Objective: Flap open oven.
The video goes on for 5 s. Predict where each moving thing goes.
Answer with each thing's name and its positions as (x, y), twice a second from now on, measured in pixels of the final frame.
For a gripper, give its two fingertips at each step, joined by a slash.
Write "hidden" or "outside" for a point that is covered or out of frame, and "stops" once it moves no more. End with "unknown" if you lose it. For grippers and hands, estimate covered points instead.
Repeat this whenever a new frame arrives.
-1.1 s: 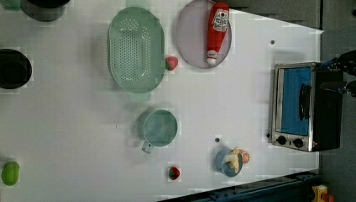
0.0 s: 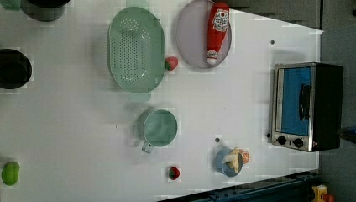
blue oven door with black handle: (295, 102) (295, 102) (295, 102) (295, 102) (295, 102) (295, 102) (291, 101) (281, 100) (276, 100) (271, 100) (265, 100)
robot gripper: (338, 131)/(338, 134) (332, 120)/(332, 123) (326, 109)/(326, 112) (317, 105)/(317, 108) (309, 103)/(309, 107) (306, 103)/(306, 106) (297, 102)/(297, 105) (275, 100)/(275, 104) (271, 95)/(272, 99) (268, 90)/(270, 93) (265, 84)/(267, 88)

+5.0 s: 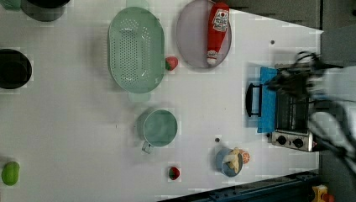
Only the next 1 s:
robot gripper: (265, 84)/(267, 88) (298, 90)/(300, 94) (331, 96)/(333, 101)

